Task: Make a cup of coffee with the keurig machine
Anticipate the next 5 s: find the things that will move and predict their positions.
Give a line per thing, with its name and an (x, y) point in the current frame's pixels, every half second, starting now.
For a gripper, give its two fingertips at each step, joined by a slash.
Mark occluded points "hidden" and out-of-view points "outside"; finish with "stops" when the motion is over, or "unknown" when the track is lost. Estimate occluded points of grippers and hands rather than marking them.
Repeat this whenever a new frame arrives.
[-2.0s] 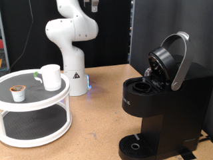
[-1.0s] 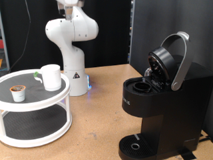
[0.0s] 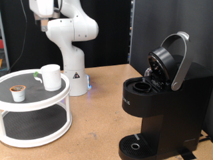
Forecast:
white robot gripper: (44, 31)/(38, 24) (37, 33)/(31, 26) (33, 35)/(27, 28) (33, 38)/(27, 30) (34, 44)/(27, 36) (33, 58)/(26, 49) (27, 69)/(21, 61) (23, 74)/(18, 66) (19, 81)/(15, 72) (18, 88)/(15, 79) (20, 95)/(16, 86)

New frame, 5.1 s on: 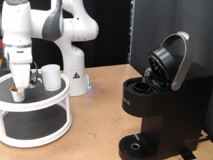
white coffee pod with orange rim: (18, 93) (18, 93) (18, 93) (16, 85) (15, 71) (33, 66) (50, 62) (75, 56) (89, 53) (105, 52) (118, 54)
white robot gripper: (21, 96)/(17, 87) (21, 96)/(18, 89) (20, 95)/(18, 89) (18, 86)/(16, 80) (17, 72)/(15, 67) (36, 67)/(33, 63) (52, 62)/(49, 58) (76, 56)/(73, 53) (89, 52)/(85, 49) (107, 51)/(102, 48) (122, 53)/(115, 50)

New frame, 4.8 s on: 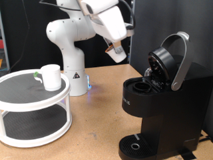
white coffee pod with orange rim: (116, 53) (121, 56) (129, 58) (134, 66) (137, 73) (140, 77) (139, 80) (141, 82) stops
white robot gripper: (119, 52)/(112, 49) (125, 55)/(118, 51) (134, 58)/(126, 54) (138, 66)/(130, 61) (142, 73)/(134, 68) (145, 78)/(136, 72) (145, 82)/(136, 76) (147, 86)/(137, 78) (151, 87)/(135, 75) (149, 79)/(133, 69) (147, 76)/(130, 67)

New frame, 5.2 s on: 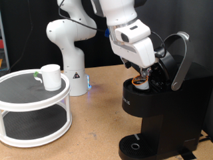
white robot gripper: (145, 77)/(128, 67) (145, 77)/(129, 68) (146, 78)/(129, 68) (147, 79)/(130, 69) (146, 80)/(130, 70) (142, 80)/(127, 70) (134, 74)/(121, 66) (129, 68)/(118, 61) (126, 62)/(116, 56) (128, 57)/(118, 52) (136, 56)/(124, 50)

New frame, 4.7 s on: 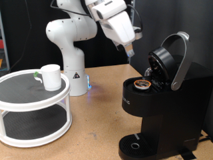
black Keurig lid with silver handle: (170, 62) (170, 62) (170, 62) (170, 62) (170, 62) (170, 62) (170, 62) (170, 62) (170, 62) (167, 62) (161, 63)
white robot gripper: (131, 56)/(121, 50) (140, 57)/(126, 50) (152, 52)/(136, 46) (170, 43)/(152, 39) (179, 38)/(162, 35) (182, 34)/(170, 32) (182, 30)/(177, 29) (188, 30)/(184, 30) (187, 33)/(183, 32) (182, 33)/(178, 33) (169, 35)/(164, 34)

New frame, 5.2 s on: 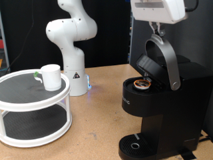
black Keurig lid with silver handle: (158, 64) (155, 69) (152, 75) (149, 81) stops
white robot gripper: (162, 36)/(157, 35) (149, 43)/(145, 42) (139, 56)/(135, 54) (132, 75)/(128, 73) (132, 74)/(128, 72) (138, 72)/(134, 71) (143, 63)/(140, 62) (140, 55)/(137, 54) (133, 54)/(131, 53) (129, 55)/(127, 54) (113, 48)/(111, 47)

